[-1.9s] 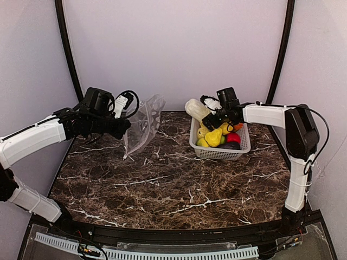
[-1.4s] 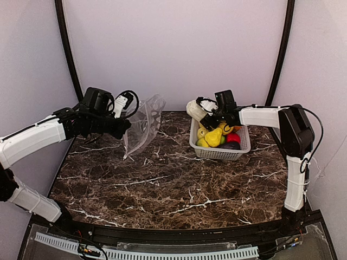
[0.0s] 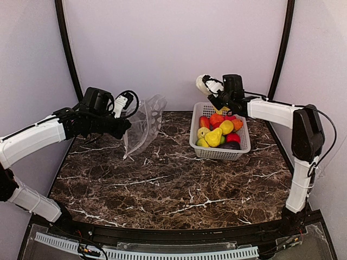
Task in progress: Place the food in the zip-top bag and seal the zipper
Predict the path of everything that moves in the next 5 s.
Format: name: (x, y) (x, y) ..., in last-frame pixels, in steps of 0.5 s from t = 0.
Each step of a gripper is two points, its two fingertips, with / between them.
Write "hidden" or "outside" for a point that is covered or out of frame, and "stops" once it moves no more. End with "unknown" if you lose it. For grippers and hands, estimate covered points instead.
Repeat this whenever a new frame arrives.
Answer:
clear zip-top bag: (143, 126) (147, 130) (152, 134) (153, 136) (154, 137) (155, 138) (154, 139) (152, 140) (153, 139) stops
yellow and white napa cabbage: (213, 95) (201, 112) (188, 129) (180, 139) (173, 148) (165, 157) (169, 157) (173, 158) (175, 158) stops
left gripper: (131, 123)/(131, 126) (136, 130)/(136, 132) (142, 136)/(141, 138) (144, 136)/(144, 139) (146, 136)/(146, 140) (148, 136)/(148, 141) (154, 142)/(154, 146) (160, 150)/(160, 153) (162, 149)/(161, 151) (161, 144)/(160, 146) (164, 142)/(164, 144)
right gripper: (208, 97)/(217, 108) (196, 112)/(203, 115) (183, 127)/(190, 123) (175, 137)/(181, 131) (168, 145)/(174, 139) (161, 154)/(167, 146) (164, 153)/(169, 146) (167, 154)/(171, 147) (169, 155)/(173, 148) (172, 156)/(176, 150) (171, 157)/(175, 151)

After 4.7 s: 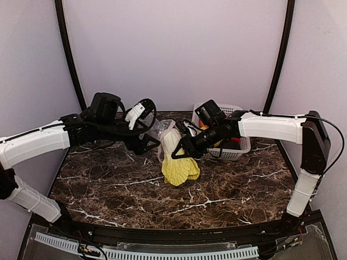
clear zip-top bag: (155, 137) (154, 136) (154, 135) (151, 136) (146, 138) (138, 137) (128, 129) stops
yellow and white napa cabbage: (178, 159) (176, 159) (175, 159) (175, 161) (173, 163) (169, 158) (166, 145) (166, 143) (165, 143) (163, 143) (159, 143)
left gripper: (160, 142)/(160, 144) (166, 142)/(165, 144) (168, 141)/(167, 143) (168, 142)/(168, 144) (168, 143)/(167, 145) (161, 139)/(160, 141) (153, 125)/(153, 127) (152, 122)/(151, 125) (151, 121)/(151, 123) (149, 121)/(149, 123) (147, 121)/(147, 123)
right gripper: (172, 157)/(177, 150) (170, 157)/(174, 151) (168, 158)/(173, 152) (168, 161)/(172, 154) (168, 163)/(172, 156) (172, 155)/(178, 150) (179, 156)/(189, 145) (175, 159)/(187, 140) (172, 160)/(184, 141) (168, 159)/(181, 142) (160, 154)/(174, 144)

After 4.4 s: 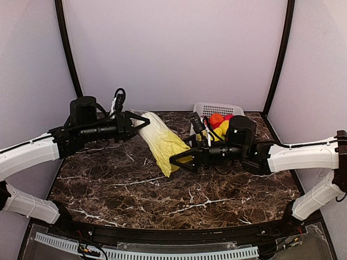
clear zip-top bag: (124, 127) (125, 128) (127, 131) (130, 135) (132, 142) (133, 150) (134, 156) (134, 158) (132, 159) (129, 158) (133, 151)
yellow and white napa cabbage: (164, 144) (160, 143) (161, 147) (165, 155) (171, 161) (177, 161) (194, 154) (207, 152) (210, 154) (210, 154) (204, 158)
left gripper: (150, 121)/(150, 123) (148, 121)/(148, 123) (150, 127)/(150, 129) (151, 136)/(151, 138) (145, 142)/(145, 144) (140, 139)/(140, 141) (151, 143)/(150, 146) (161, 155)/(157, 160) (160, 159)/(155, 166) (159, 161)/(154, 166) (157, 153)/(153, 158)
right gripper: (170, 160)/(183, 142) (162, 155)/(175, 144) (164, 156)/(175, 148) (169, 161)/(176, 154) (174, 164)/(179, 158) (179, 163)/(184, 157) (196, 158)/(201, 153) (209, 157)/(214, 152) (211, 158)/(216, 152) (212, 158)/(217, 153) (207, 162)/(212, 156)

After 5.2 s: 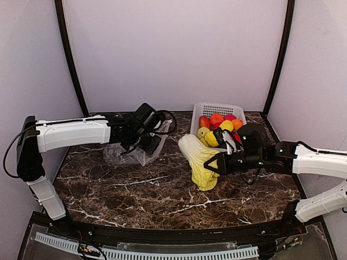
clear zip-top bag: (138, 146) (145, 148) (147, 148) (152, 145) (152, 149) (149, 156) (149, 151) (158, 146) (159, 151) (160, 156) (162, 156)
yellow and white napa cabbage: (200, 161) (187, 156) (185, 160) (184, 165) (182, 164) (179, 158) (176, 154) (179, 151) (178, 154) (177, 158) (175, 157)
left gripper: (156, 147)/(153, 152) (160, 146)/(158, 150) (161, 144)/(160, 146) (164, 141)/(163, 143) (168, 146)/(168, 149) (173, 154)/(173, 156) (176, 153)/(175, 155) (181, 157)/(181, 159) (184, 151)/(183, 153) (185, 143)/(184, 146) (179, 140)/(179, 142)
right gripper: (204, 165)/(209, 159) (193, 160)/(199, 154) (191, 163)/(196, 157) (188, 167)/(193, 161) (186, 165)/(190, 159) (182, 157)/(186, 152) (179, 151)/(183, 147) (187, 150)/(190, 145) (183, 153)/(186, 148) (178, 154)/(181, 151) (187, 151)/(189, 148)

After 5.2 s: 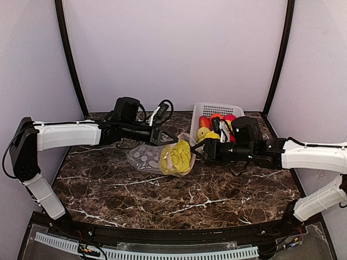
clear zip-top bag: (162, 156) (163, 156) (163, 156) (170, 137) (171, 132) (167, 138) (156, 136) (149, 134) stops
yellow and white napa cabbage: (175, 157) (175, 157) (175, 157) (175, 143) (171, 143) (168, 155) (158, 152) (150, 148) stops
left gripper: (178, 139)/(178, 141) (178, 140)/(178, 142) (178, 140)/(177, 142) (166, 107)/(166, 109) (159, 99)/(159, 101) (151, 112)/(150, 114) (142, 109)/(142, 111) (136, 106)/(136, 108) stops
right gripper: (191, 150)/(192, 147) (191, 159)/(193, 157) (191, 162)/(193, 160) (188, 122)/(189, 120) (189, 114)/(189, 112) (185, 123)/(186, 121) (195, 122)/(199, 124) (207, 125)/(212, 130) (209, 134)/(216, 139) (206, 137)/(216, 142) (206, 137)/(216, 142)

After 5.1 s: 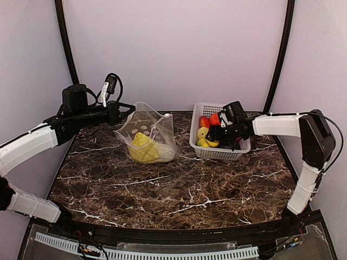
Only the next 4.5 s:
yellow pear: (214, 139) (215, 136) (201, 110) (154, 115) (138, 124) (141, 142) (142, 145) stops
right gripper: (206, 137)/(216, 142) (208, 134)/(216, 139) (193, 117)/(202, 110) (148, 128)/(162, 112) (132, 129)/(142, 123) (136, 129)/(148, 141) (150, 122)/(163, 137) (165, 112)/(179, 128) (195, 109)/(205, 123) (218, 119)/(222, 129)

